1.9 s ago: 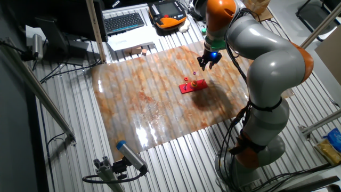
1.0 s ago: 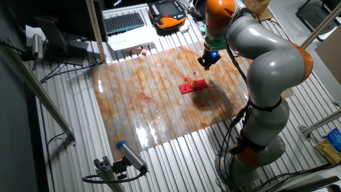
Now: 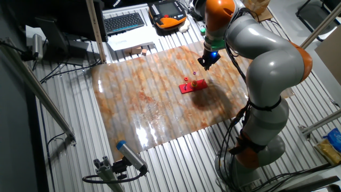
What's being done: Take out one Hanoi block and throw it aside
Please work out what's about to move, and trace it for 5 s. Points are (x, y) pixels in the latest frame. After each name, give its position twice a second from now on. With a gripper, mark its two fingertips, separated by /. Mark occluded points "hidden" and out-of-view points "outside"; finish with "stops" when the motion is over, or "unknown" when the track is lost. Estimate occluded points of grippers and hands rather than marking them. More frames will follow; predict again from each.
gripper: (205, 70)/(206, 69) (205, 70)/(206, 69) (205, 69)/(206, 69) (205, 70)/(206, 69) (205, 69)/(206, 69) (203, 70)/(206, 69) (195, 71)/(203, 70) (192, 74)/(199, 73) (190, 77)/(197, 76) (190, 79)/(197, 78) (190, 81)/(197, 80)

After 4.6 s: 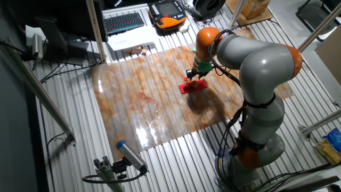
gripper: (190, 79)/(197, 78) (190, 81)/(197, 81) (190, 82)/(197, 81) (189, 82)/(197, 82) (189, 83)/(197, 82) (189, 83)/(197, 82) (190, 83)/(196, 82) (191, 83)/(195, 82) (191, 82)/(196, 81) (195, 76)/(199, 76) (197, 70)/(201, 69)

